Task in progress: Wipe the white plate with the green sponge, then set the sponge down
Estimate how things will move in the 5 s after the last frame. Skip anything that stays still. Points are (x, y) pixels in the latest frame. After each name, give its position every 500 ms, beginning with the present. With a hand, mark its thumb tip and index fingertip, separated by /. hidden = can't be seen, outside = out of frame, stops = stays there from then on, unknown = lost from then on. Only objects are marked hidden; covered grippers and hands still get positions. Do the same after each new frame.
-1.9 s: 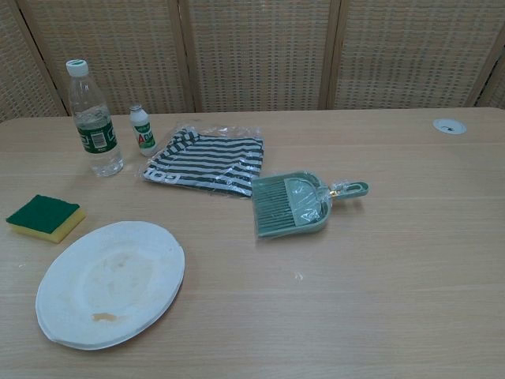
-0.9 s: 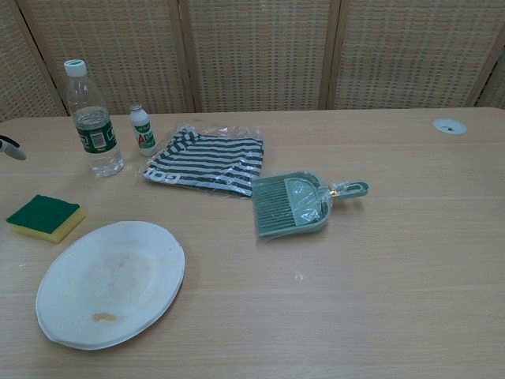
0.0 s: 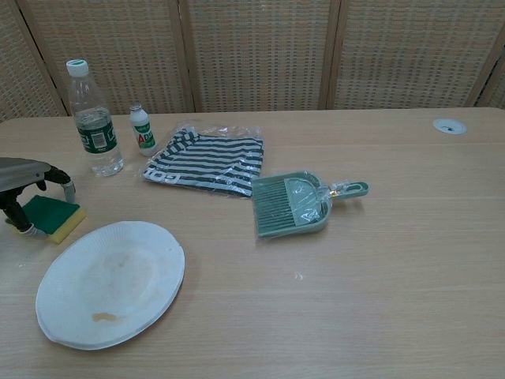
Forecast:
green and yellow sponge: (46, 219) (39, 197) (44, 198) (68, 247) (84, 284) (88, 302) (97, 272) (102, 295) (106, 287) (105, 291) (104, 295)
white paper plate: (110, 285) (110, 285) (110, 285) (110, 285) (110, 285) (110, 283) (120, 287) (120, 287) (122, 287) stops
silver and black robot hand: (46, 235)/(71, 203) (45, 212)/(65, 180) (35, 220)/(76, 190) (50, 265)/(95, 242) (62, 299)/(109, 280) (66, 315)/(113, 295) (75, 287)/(122, 276) (80, 308)/(128, 296) (84, 301)/(130, 287) (84, 305)/(129, 290) (83, 311)/(129, 290)

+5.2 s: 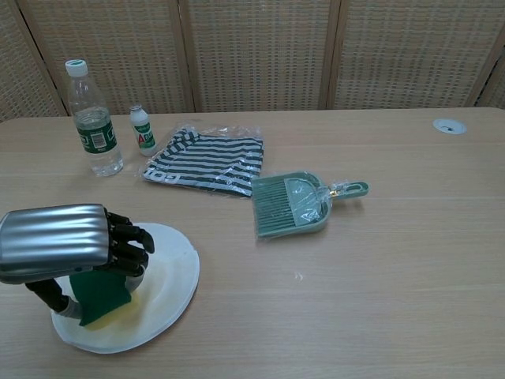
green and yellow sponge: (103, 296) (104, 312) (107, 310) (105, 307) (110, 307) (121, 299) (126, 301) (131, 283) (134, 292) (128, 273) (122, 281)
white paper plate: (125, 287) (126, 287) (129, 286) (129, 286) (132, 285) (136, 285) (139, 288) stops
silver and black robot hand: (82, 313)/(129, 290) (83, 331)/(130, 303) (86, 331)/(133, 302) (87, 328)/(131, 294) (94, 328)/(137, 294) (106, 319)/(148, 289) (110, 322)/(152, 293) (118, 305)/(156, 273) (123, 315)/(161, 282) (116, 294)/(154, 265) (107, 299)/(147, 277)

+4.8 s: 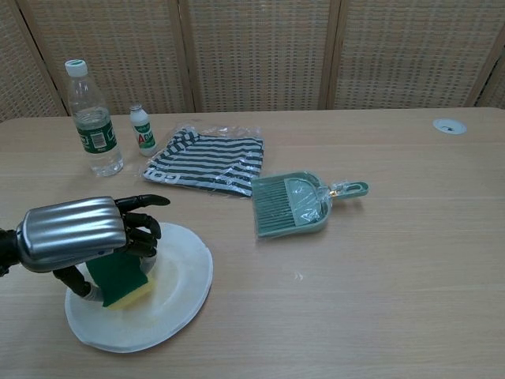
green and yellow sponge: (119, 277) (127, 287) (133, 273) (119, 279) (135, 289) (144, 290) (153, 274) (162, 275) (171, 292) (130, 224) (59, 201)
silver and black robot hand: (104, 296)/(144, 273) (110, 303)/(151, 283) (119, 298)/(156, 258) (108, 300)/(143, 251) (130, 310)/(156, 261) (138, 311)/(162, 262) (147, 294)/(169, 243) (157, 295)/(178, 244) (170, 312)/(189, 265) (130, 243)/(148, 198) (65, 217)/(83, 183)

